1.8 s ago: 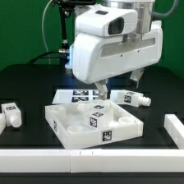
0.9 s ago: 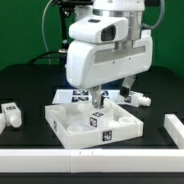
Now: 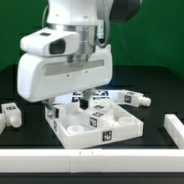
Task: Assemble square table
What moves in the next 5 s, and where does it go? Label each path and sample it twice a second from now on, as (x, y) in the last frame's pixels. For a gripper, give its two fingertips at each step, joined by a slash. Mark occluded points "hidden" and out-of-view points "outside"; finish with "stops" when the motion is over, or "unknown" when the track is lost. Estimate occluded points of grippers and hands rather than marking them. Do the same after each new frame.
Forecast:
white square tabletop: (93, 123) (93, 123) (93, 123) (104, 125) (119, 128) (131, 131) (134, 132) (136, 133) stops
white table leg: (100, 120) (100, 120) (100, 120) (107, 123) (116, 127) (123, 130) (127, 133) (130, 134) stops
white table leg: (97, 111) (97, 111) (97, 111) (111, 115) (129, 121) (141, 125) (146, 127) (149, 129) (149, 129) (149, 129) (150, 126)
gripper: (61, 114)/(86, 107) (58, 118)/(83, 110) (38, 133)/(67, 124) (49, 130)/(58, 128) (66, 130)/(69, 129) (86, 136)/(89, 136) (92, 137)/(95, 137) (91, 137)/(95, 137) (87, 124)/(116, 125) (111, 126)/(146, 128) (111, 132)/(146, 134)

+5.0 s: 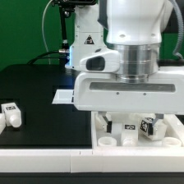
white table leg: (130, 134) (129, 134) (127, 133) (119, 115) (109, 97) (89, 89) (67, 86) (54, 90) (41, 100) (38, 103) (38, 103)
white table leg: (150, 126) (149, 127) (148, 128) (146, 128) stops
gripper: (111, 132)/(146, 134) (105, 135)/(140, 137) (113, 137)/(134, 138) (115, 120)/(129, 120) (106, 104)/(120, 104) (67, 86)/(80, 85) (65, 89)/(78, 89) (46, 93)/(57, 93) (34, 103)/(45, 103) (31, 104)/(45, 104) (47, 87)/(76, 85)

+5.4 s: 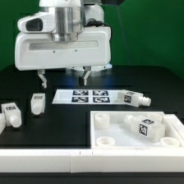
white table leg: (146, 128) (146, 128) (146, 128) (146, 128) (146, 128) (146, 128) (145, 128) (142, 123) (136, 109) (119, 95) (105, 90)
gripper: (50, 88)/(78, 86) (103, 96)/(132, 93) (99, 98)/(129, 94) (137, 116)/(163, 111) (139, 122)/(164, 116) (139, 129)/(164, 123) (140, 129)/(157, 125) (143, 128)/(154, 126) (130, 101)/(142, 99) (127, 99)/(139, 97) (97, 88)/(109, 87)

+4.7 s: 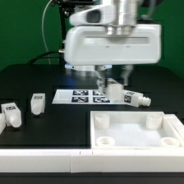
white table leg: (111, 89) (102, 90) (94, 96) (91, 102) (91, 104) (91, 106) stops
gripper: (108, 87)/(120, 86) (96, 88)/(108, 88) (83, 95)/(95, 95) (84, 97)/(96, 97) (82, 97)/(108, 97) (99, 88)/(124, 88) (122, 87)/(143, 85) (124, 89)/(144, 85) (127, 92)/(147, 88) (131, 100)/(148, 95) (132, 102)/(143, 98)

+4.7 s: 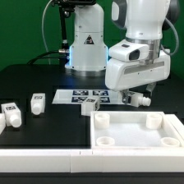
white table leg: (133, 99) (137, 99) (141, 99) (145, 99) (148, 100) (142, 103) (134, 103) stops
gripper: (129, 102)/(146, 97) (135, 101)/(143, 98) (145, 99)/(148, 95) (158, 101)/(155, 97) (159, 101)/(152, 98) (153, 102)/(143, 100) (142, 101)/(132, 100) (143, 102)/(132, 101) (151, 96)/(129, 93) (168, 89)/(148, 85) (165, 90)/(154, 86)

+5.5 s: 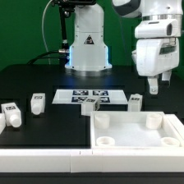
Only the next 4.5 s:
gripper: (157, 93)/(165, 88) (149, 93)/(167, 89) (142, 93)/(169, 90) (126, 94)/(154, 93) (122, 91)/(149, 91) (128, 90)/(155, 95) (125, 96)/(152, 97) (124, 97)/(151, 98) (121, 101)/(146, 104) (128, 101)/(139, 102)

